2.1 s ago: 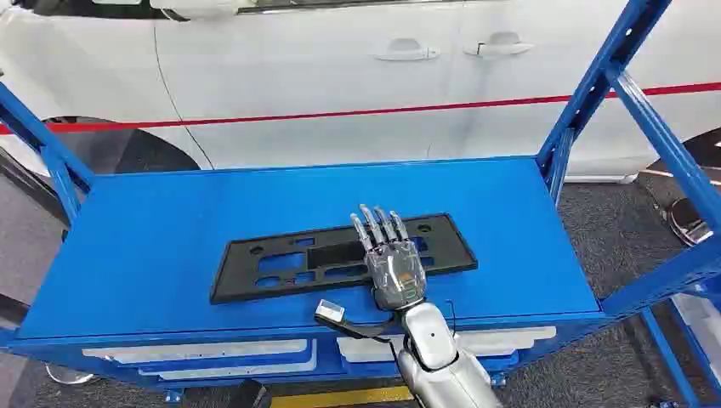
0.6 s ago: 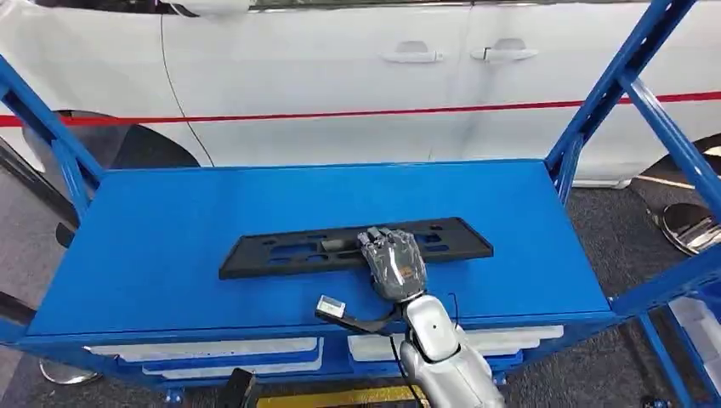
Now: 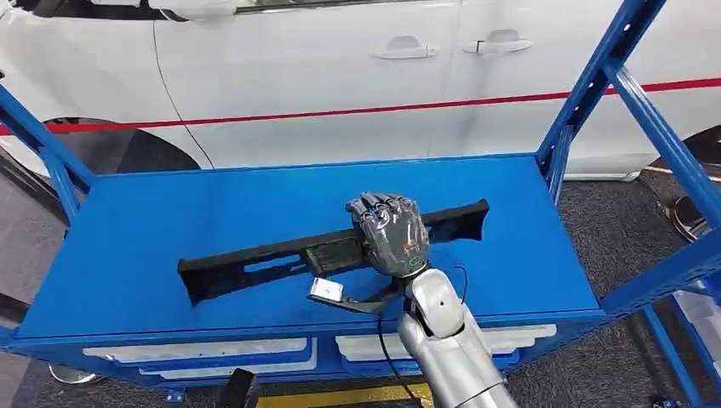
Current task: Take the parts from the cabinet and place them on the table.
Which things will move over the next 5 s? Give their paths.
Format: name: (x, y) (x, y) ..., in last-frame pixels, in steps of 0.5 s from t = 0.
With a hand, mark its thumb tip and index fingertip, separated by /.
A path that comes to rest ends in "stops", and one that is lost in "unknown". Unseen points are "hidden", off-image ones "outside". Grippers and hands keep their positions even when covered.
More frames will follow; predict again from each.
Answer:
black plastic license plate holder: (336, 251) (312, 251) (296, 263) (293, 271) (290, 283) (287, 292) (288, 293) (288, 293) (290, 296) (293, 300) (295, 304)
right robot hand: (363, 233)/(348, 207) (326, 229)/(304, 194) (302, 236)/(277, 206) (294, 246)/(268, 217) (289, 261)/(262, 233) (286, 273)/(259, 244) (288, 274)/(261, 246) (288, 274)/(261, 247) (290, 278)/(262, 251) (291, 282)/(264, 256) (292, 287)/(263, 261)

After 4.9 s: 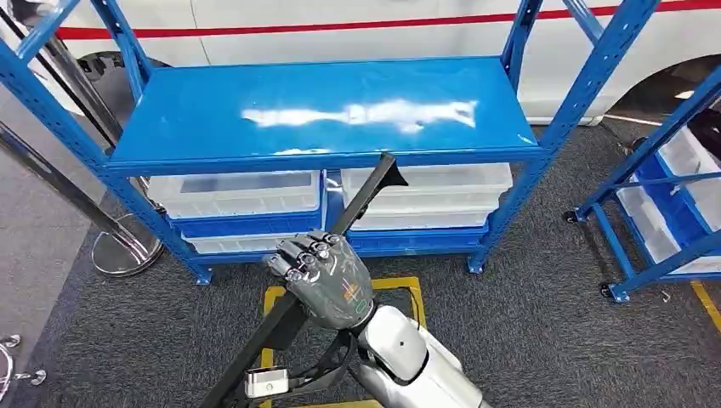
black plastic license plate holder: (295, 303) (292, 307) (290, 309) (288, 311) (287, 313) (287, 314) (286, 314) (283, 303) (283, 291) stops
right robot hand: (293, 286)/(265, 260) (287, 289)/(258, 264) (284, 293)/(255, 268) (282, 296)/(253, 272) (281, 299)/(251, 274) (281, 299)/(253, 273) (280, 298)/(251, 272) (282, 286)/(254, 260) (282, 272)/(254, 246) stops

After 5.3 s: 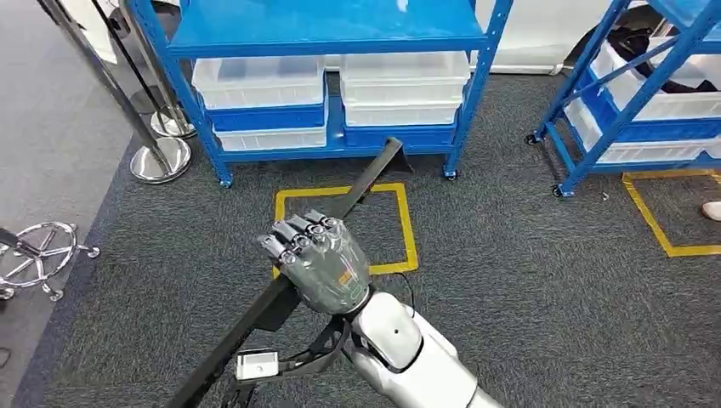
black plastic license plate holder: (284, 287) (284, 287) (284, 287) (285, 287) (286, 287) (289, 287) (291, 284) (295, 268) (297, 252) (305, 253) (310, 253)
right robot hand: (286, 267)/(258, 240) (285, 268)/(257, 241) (284, 268)/(256, 241) (285, 268)/(258, 241) (287, 268)/(261, 241) (289, 267)/(264, 240) (292, 263)/(268, 236) (297, 243)/(270, 216) (304, 225)/(276, 198) (313, 224)/(287, 198) (319, 223)/(294, 197)
left robot hand: outside outside outside outside outside outside outside outside (266, 396)/(268, 379) (264, 398)/(261, 382) (262, 400)/(254, 385)

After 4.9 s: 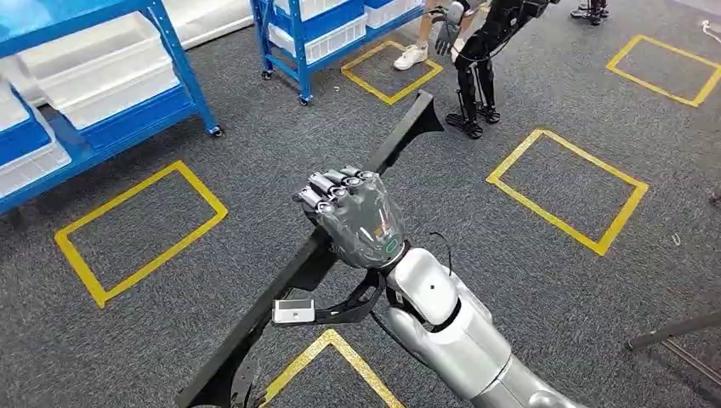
black plastic license plate holder: (311, 254) (305, 252) (309, 250) (309, 244) (309, 240) (311, 237) (316, 235) (324, 233) (330, 230) (334, 225) (342, 216)
right robot hand: (320, 223)/(295, 197) (317, 221)/(290, 195) (320, 219)/(295, 192) (320, 213)/(295, 184) (320, 208)/(295, 179) (321, 205)/(295, 176) (325, 204)/(300, 174) (333, 203)/(309, 174) (341, 199)/(317, 170) (347, 194)/(323, 164) (354, 185)/(331, 154)
left robot hand: (263, 400)/(255, 385) (259, 399)/(254, 382) (260, 400)/(260, 385) (269, 399)/(267, 382) (272, 399)/(269, 381) (270, 399)/(268, 379) (272, 401)/(267, 379) (267, 400)/(269, 384) (264, 397)/(267, 381) (266, 396)/(269, 379) (275, 397)/(271, 375)

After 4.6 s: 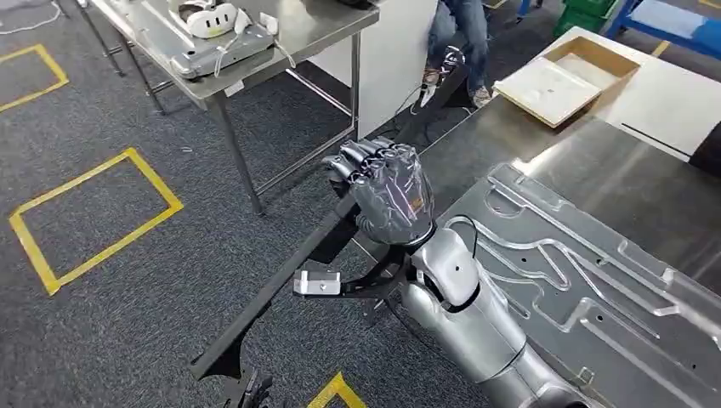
black plastic license plate holder: (335, 224) (344, 214) (355, 207) (369, 202) (381, 197) (396, 195) (428, 197) (438, 206) (432, 204) (426, 203) (419, 210)
right robot hand: (348, 193)/(324, 162) (356, 183)/(332, 152) (366, 176)/(343, 147) (382, 173)/(361, 144) (393, 169)/(373, 137) (415, 167)/(397, 136) (455, 172)/(440, 142) (460, 183)/(443, 156) (449, 182)/(430, 156) (438, 181)/(417, 156) (440, 176)/(424, 133)
human hand (white-shirted person's left) on the right: outside outside outside outside outside (646, 156)/(636, 161) (620, 141)/(609, 148) (625, 141)/(615, 150) (644, 146)/(636, 158) (664, 151)/(657, 167) (662, 154)/(656, 169)

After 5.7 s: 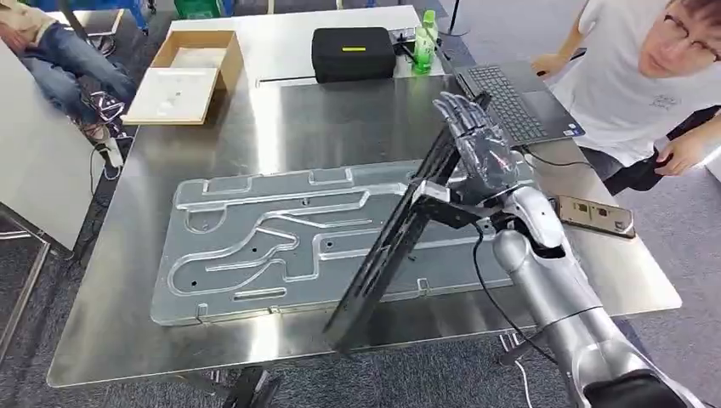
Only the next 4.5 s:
black plastic license plate holder: (410, 221) (456, 201) (437, 214) (418, 214) (437, 220) (458, 225) (514, 220) (552, 246) (583, 281) (614, 316)
right robot hand: (442, 169)/(435, 101) (466, 141)/(479, 88) (455, 135)/(467, 81) (470, 131)/(445, 74) (417, 151)/(431, 63) (398, 162)/(414, 72) (381, 175)/(392, 84) (374, 177)/(383, 86) (371, 176)/(377, 85) (367, 175)/(371, 83)
human hand (white-shirted person's right) on the left: (544, 77)/(532, 74) (534, 76)/(522, 71) (539, 76)/(527, 71) (527, 71)/(516, 69) (576, 73)/(564, 76) (570, 162)/(558, 168) (628, 199)/(614, 205) outside outside outside
human hand (white-shirted person's left) on the right: (659, 158)/(656, 171) (647, 152)/(643, 165) (656, 153)/(651, 168) (658, 147)/(659, 160) (670, 166)/(675, 175) outside outside outside outside outside

